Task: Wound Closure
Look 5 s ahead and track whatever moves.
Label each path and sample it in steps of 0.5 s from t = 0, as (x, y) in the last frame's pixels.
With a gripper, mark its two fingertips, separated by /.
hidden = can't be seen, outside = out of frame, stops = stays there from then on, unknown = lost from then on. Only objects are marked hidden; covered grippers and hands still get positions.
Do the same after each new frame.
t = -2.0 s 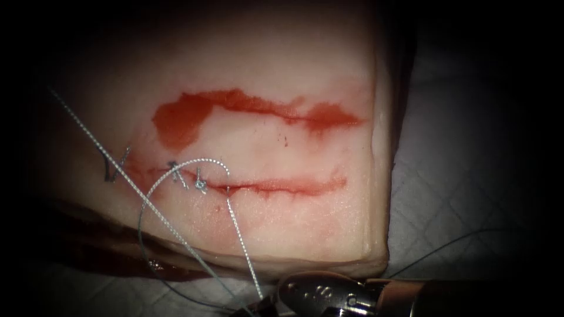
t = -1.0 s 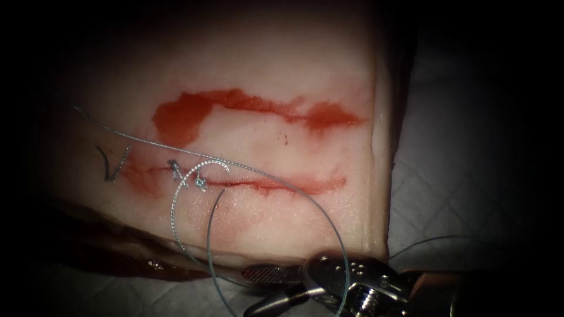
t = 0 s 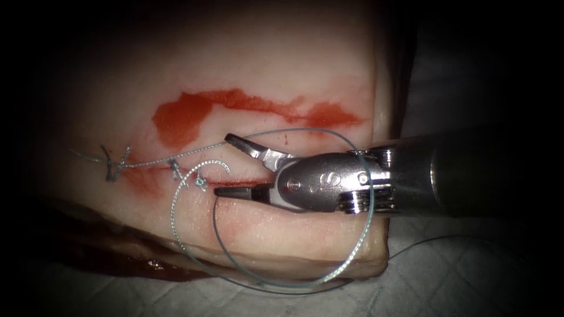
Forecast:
curved suture needle: hidden hidden hidden (78, 58) (122, 82) (130, 92) (129, 95) (130, 97) (133, 99) (136, 101) (138, 101)
blue braided suture thread: (256, 216) (250, 220) (244, 225) (238, 229) (265, 223) (304, 164) (328, 127) (335, 128) (332, 141) (326, 145) (332, 140)
left gripper: outside outside outside (112, 0)/(113, 3) (158, 42)/(159, 46) (166, 59)/(167, 64) (165, 63)/(165, 68) (166, 66)/(167, 70) (169, 68)/(170, 73) (172, 71)/(173, 75) (175, 70)/(176, 75)
right gripper: (227, 137)/(214, 191) (221, 156)/(212, 195) (215, 175)/(211, 198) (209, 194)/(209, 202) (318, 202)/(316, 210) (466, 91)/(463, 101) outside (370, 144)/(355, 196) (329, 161)/(313, 212) (256, 173)/(245, 211) (277, 166)/(271, 183)

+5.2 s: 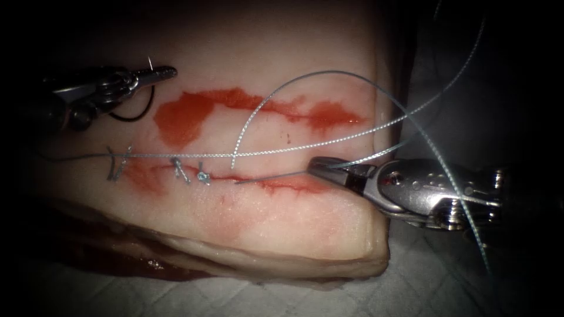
curved suture needle: (138, 100) (141, 101) (143, 101) (146, 102) (147, 104) (154, 105) (163, 105) (161, 105) stops
blue braided suture thread: (337, 137) (328, 133) (319, 129) (311, 126) (311, 128) (311, 127) (312, 128) (313, 136) (316, 142) (324, 156) (324, 175)
left gripper: (175, 70)/(176, 74) (178, 71)/(179, 75) (181, 71)/(182, 76) (184, 73)/(184, 77) (185, 74)/(186, 79) (180, 72)/(192, 81) (167, 67)/(197, 84) (161, 66)/(191, 85) (157, 67)/(188, 87) (160, 69)/(191, 89) (163, 72)/(195, 92)
right gripper: (311, 161)/(307, 169) (382, 138)/(375, 152) (452, 114)/(444, 134) (478, 114)/(468, 147) (333, 168)/(317, 218) (237, 167)/(224, 196) (215, 173)/(212, 180) outside outside outside outside

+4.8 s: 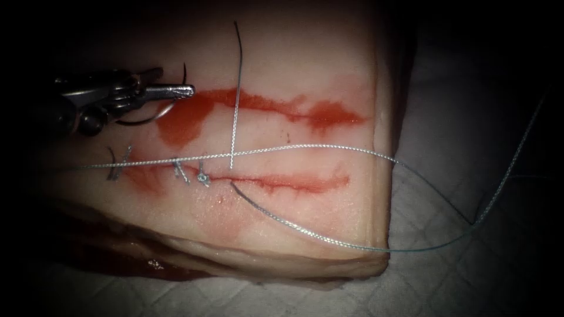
blue braided suture thread: (333, 173) (310, 178) (310, 179) (319, 181) (323, 182) (319, 182) (319, 182) (314, 183) (314, 184) (313, 185) (318, 182)
right gripper: outside (309, 155)/(288, 199) (331, 118)/(312, 151) (370, 72)/(360, 83) (387, 39)/(380, 43) (345, 59)/(309, 92) (321, 85)/(300, 138) (264, 130)/(252, 182) (235, 162)/(231, 214) (221, 179)/(218, 218) (218, 183)/(216, 202)

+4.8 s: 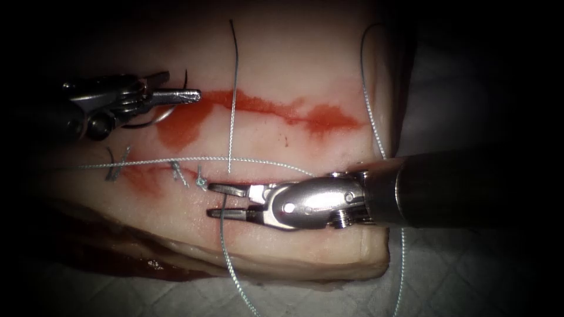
blue braided suture thread: (312, 185) (328, 178) (338, 176) (342, 176) (345, 176) (346, 176) (343, 179) (336, 186) (331, 192) stops
left gripper: (169, 75)/(201, 95) (169, 75)/(200, 95) (155, 48)/(184, 71) (150, 38)/(173, 61) (147, 33)/(167, 55) (133, 34)/(165, 54) (112, 37)/(160, 52) outside outside (399, 39)/(367, 84) (435, 107)/(388, 158)
right gripper: (210, 187)/(207, 212) (230, 177)/(230, 186) (272, 157)/(271, 166) (292, 156)/(291, 164) (308, 155)/(307, 164) (322, 154)/(320, 166) (332, 152)/(330, 167) outside outside outside (502, 4)/(493, 13)

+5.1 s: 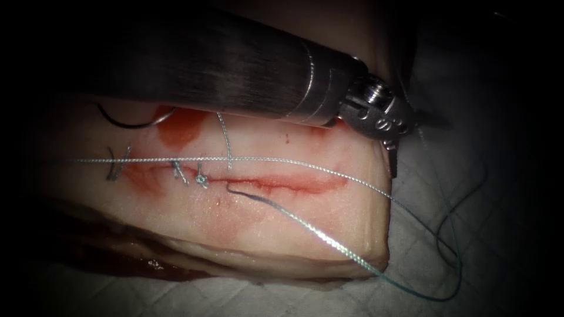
blue braided suture thread: (331, 192) (331, 192) (335, 190) (299, 169) (263, 149) (259, 133) (259, 137) (262, 137) (264, 137) (265, 138) (259, 144)
left gripper: (444, 124)/(394, 176) (460, 159)/(412, 196) (449, 183)/(441, 190) (330, 100)/(329, 108) (211, 17)/(216, 26) (215, 59)/(220, 68) (190, 96)/(194, 104) (176, 97)/(179, 107) (161, 99)/(165, 111) (152, 101)/(155, 114) (161, 107)/(163, 116)
right gripper: (502, 4)/(493, 13) (497, 7)/(483, 17) (492, 9)/(477, 22) (480, 15)/(461, 40) (469, 22)/(445, 58) (279, 112)/(258, 171) (196, 110)/(171, 174) (187, 100)/(161, 160) (179, 89)/(151, 145) (165, 89)/(139, 143) (131, 129)/(119, 190)

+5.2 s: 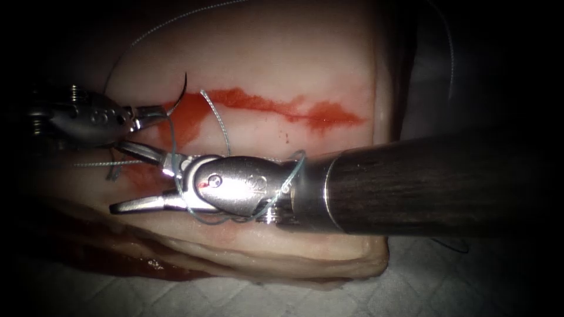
curved suture needle: (150, 110) (141, 112) (133, 121) (134, 129) (136, 135) stops
blue braided suture thread: (256, 146) (247, 145) (242, 145) (241, 147) (239, 147) (234, 148) (234, 148) (229, 145) stops
left gripper: (165, 109)/(167, 117) (167, 172)/(168, 179) (180, 185)/(181, 192) (176, 169)/(177, 177) (156, 150)/(158, 159) (124, 167)/(126, 175) (116, 166)/(118, 173) (123, 169)/(125, 178) (125, 172)/(126, 180) (123, 170)/(125, 178) (123, 167)/(124, 176)
right gripper: (117, 145)/(110, 210) (141, 104)/(119, 165) (181, 72)/(139, 122) (215, 79)/(166, 115) (239, 92)/(190, 118) (246, 92)/(197, 116) (253, 95)/(206, 118) (237, 92)/(191, 115) (221, 96)/(188, 114) (213, 103)/(196, 114) (211, 107)/(203, 113)

